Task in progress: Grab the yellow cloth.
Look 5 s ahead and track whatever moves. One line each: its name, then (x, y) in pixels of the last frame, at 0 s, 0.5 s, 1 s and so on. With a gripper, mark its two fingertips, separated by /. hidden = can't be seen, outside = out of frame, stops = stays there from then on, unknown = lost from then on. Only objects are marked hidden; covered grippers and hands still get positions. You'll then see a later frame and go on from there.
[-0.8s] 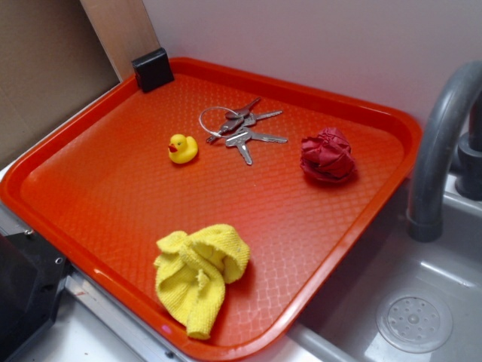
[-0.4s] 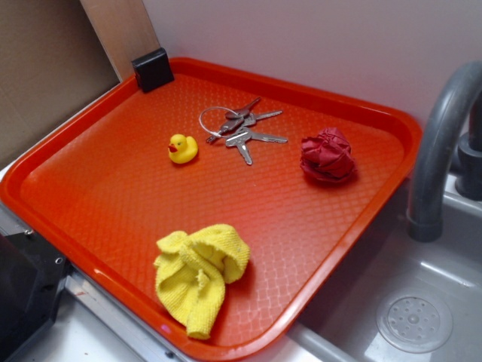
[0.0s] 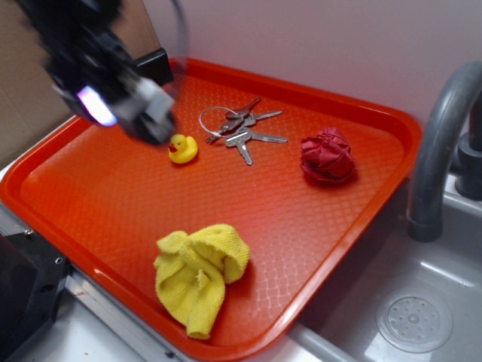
yellow cloth: (200, 275) (200, 275) (199, 276) (194, 278) (193, 280) (190, 267) (209, 223) (260, 216) (262, 217) (269, 224) (269, 230)
robot's right gripper: (103, 95)/(144, 107) (212, 206)/(257, 232) (215, 209)/(259, 236) (198, 234)/(237, 266) (209, 259)/(238, 291) (197, 252)/(213, 272) (174, 170)/(186, 183) (189, 165)/(211, 196) (217, 160)/(240, 194) (291, 167)/(308, 194) (315, 173)/(327, 207)

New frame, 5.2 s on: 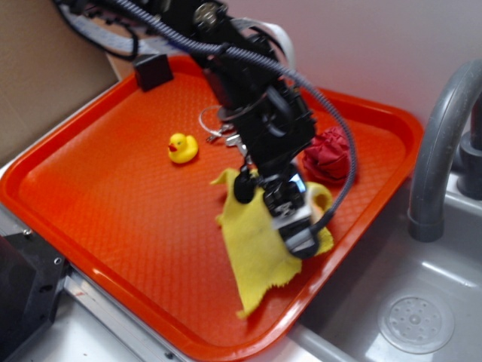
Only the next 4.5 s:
yellow cloth: (268, 232) (257, 242) (247, 251) (241, 254) (235, 257) (232, 258) (232, 258) (224, 255) (193, 237) (100, 143)
robot's right gripper: (305, 188)/(317, 224) (292, 202)/(301, 232) (264, 205)/(270, 220) (219, 185)/(225, 196) (225, 173)/(228, 194) (294, 160)/(273, 198) (303, 198)/(273, 239) (289, 216)/(272, 244) (220, 182)/(219, 196) (120, 86)/(129, 94)

